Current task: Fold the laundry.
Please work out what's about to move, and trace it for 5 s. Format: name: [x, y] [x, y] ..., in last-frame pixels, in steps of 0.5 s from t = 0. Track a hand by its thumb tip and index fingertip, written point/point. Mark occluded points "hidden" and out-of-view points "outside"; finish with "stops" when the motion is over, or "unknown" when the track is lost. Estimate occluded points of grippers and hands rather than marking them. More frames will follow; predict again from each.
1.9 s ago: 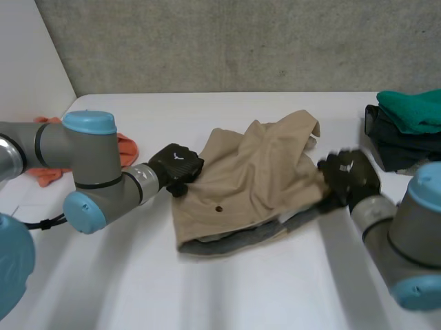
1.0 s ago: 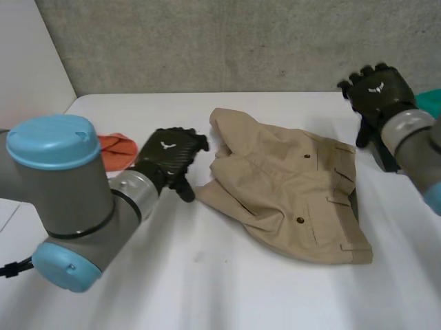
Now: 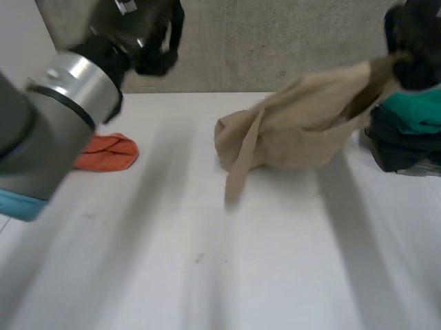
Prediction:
khaki shorts: [300, 125] [300, 163] [300, 180] [295, 164] [248, 117] [236, 191] [233, 199] [233, 198] [234, 191] [259, 242] [262, 184]
left robot hand: [168, 63]/[176, 38] [209, 197]/[210, 153] [242, 233]/[235, 184] [223, 159]/[223, 135] [117, 8]/[124, 0] [192, 124]/[203, 74] [152, 132]/[164, 70] [156, 227]/[165, 192] [153, 246]/[163, 219] [160, 323]/[176, 297] [185, 143]/[195, 120]
right robot hand: [398, 70]/[390, 44] [359, 113]/[351, 94] [337, 137]/[329, 121] [342, 132]/[333, 115] outside [319, 113]/[318, 72] [316, 157]/[291, 95] [325, 214]/[305, 182] [333, 220]/[316, 196] [386, 285]/[353, 258] [351, 159]/[340, 135]

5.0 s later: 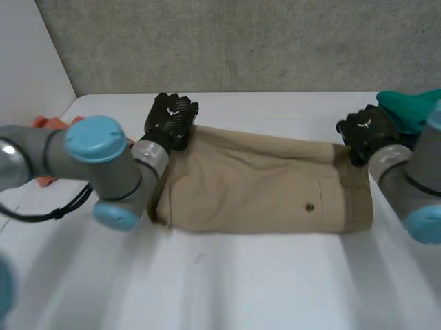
khaki shorts: [262, 184] [258, 186] [266, 187] [265, 187] [249, 198] [249, 202] [245, 202] [239, 196] [347, 87] [411, 77] [417, 107]
left robot hand: [185, 143]/[195, 120] [197, 144]/[219, 86] [190, 174]/[214, 109] [180, 166]/[197, 92] [195, 170]/[207, 102] [223, 201]/[236, 143] [228, 183]/[257, 118] [249, 171]/[293, 102] [253, 147]/[303, 67] [254, 149]/[305, 67] [208, 157]/[251, 84]
right robot hand: [351, 159]/[340, 135] [342, 175]/[325, 120] [360, 200]/[351, 175] [259, 186]/[229, 162] [262, 205]/[222, 149] [294, 199]/[272, 142] [293, 196]/[269, 143] [269, 207]/[249, 173] outside outside outside

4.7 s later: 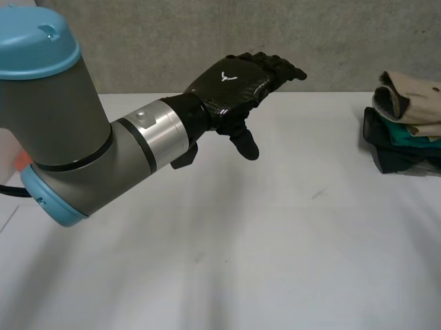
orange towel: [74, 150] [74, 150] [74, 150] [85, 131] [132, 122] [252, 201] [251, 197] [249, 180] [247, 62] [231, 171] [231, 175]
left robot hand: [254, 157]/[305, 77] [178, 156]/[216, 88] [101, 155]/[126, 100] [76, 127]/[88, 89] [123, 108]/[128, 81] [232, 200]/[251, 145] [196, 184]/[210, 142] [200, 138]/[207, 120] [150, 27]/[158, 14] [160, 205]/[169, 177] [151, 212]/[164, 175]
right robot hand: outside outside [318, 196]/[289, 134] [321, 202]/[291, 142] [330, 208]/[304, 148] [352, 197]/[337, 133] [333, 220]/[323, 168] [314, 170]/[306, 151] [322, 22]/[314, 6] [277, 191]/[267, 171] [277, 202]/[266, 183]

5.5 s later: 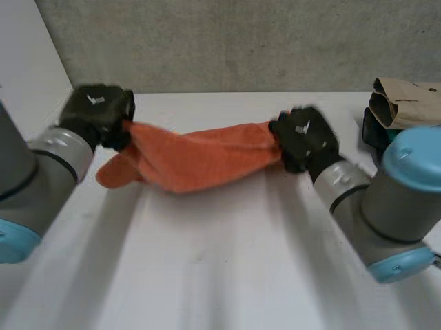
orange towel: [207, 154] [222, 184] [249, 48] [212, 122] [204, 117] [215, 112] [224, 132] [218, 76] [214, 107] [231, 187] [230, 164]
left robot hand: [126, 140]/[131, 120] [148, 154]/[152, 136] outside [122, 62]/[124, 36] [121, 43]/[124, 16] outside [57, 68]/[60, 45] [73, 32]/[76, 10] [81, 103]/[89, 80] [94, 195]/[109, 170] [87, 164]/[101, 140]
right robot hand: [285, 159]/[273, 134] [287, 148]/[277, 131] outside [284, 145]/[275, 106] [282, 199]/[283, 146] [303, 173]/[308, 139] [383, 95]/[368, 75] [371, 29]/[368, 9] [348, 107]/[340, 82] [353, 194]/[341, 174] [357, 171]/[343, 153]

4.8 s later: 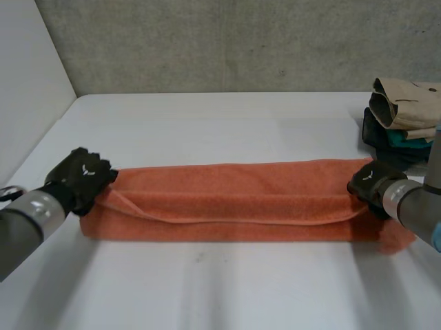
orange towel: [241, 201] [214, 107] [214, 119] [227, 162] [240, 194] [235, 183] [233, 185] [239, 186] [261, 188] [251, 192] [221, 198]
left robot hand: [96, 201]/[114, 177] [74, 108]/[81, 85] [79, 115]/[84, 93] [85, 159]/[92, 134] [74, 200]/[90, 175] [96, 170]/[108, 148] [101, 171]/[117, 117] [101, 187]/[118, 125] [98, 185]/[115, 121] [97, 184]/[115, 117] [107, 182]/[124, 115]
right robot hand: [365, 205]/[351, 189] [344, 119]/[332, 98] [339, 145]/[330, 124] [360, 195]/[347, 175] [384, 203]/[366, 183] [358, 162]/[347, 141] [353, 168]/[339, 120] [384, 213]/[370, 180] [369, 181]/[350, 156] [275, 178]/[244, 140] [235, 220]/[197, 165]

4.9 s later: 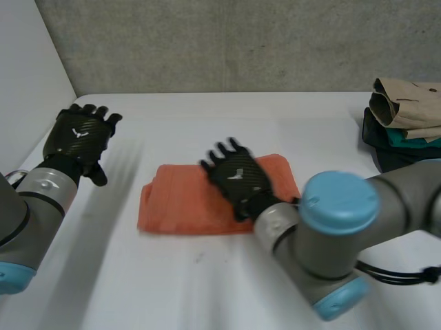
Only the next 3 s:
orange towel: [222, 197] [215, 201] [209, 206] [209, 207] [209, 208] [210, 203] [214, 182]
left robot hand: [103, 184]/[121, 117] [122, 176]/[137, 106] [141, 168]/[153, 95] [188, 207]/[199, 142] [176, 210]/[197, 148] [216, 177]/[261, 111] [209, 166]/[252, 101]
right robot hand: [238, 219]/[202, 163] [220, 228]/[179, 173] [201, 237]/[156, 183] [240, 209]/[217, 150] [252, 217]/[223, 162] [230, 249]/[195, 197] [224, 201]/[202, 162]

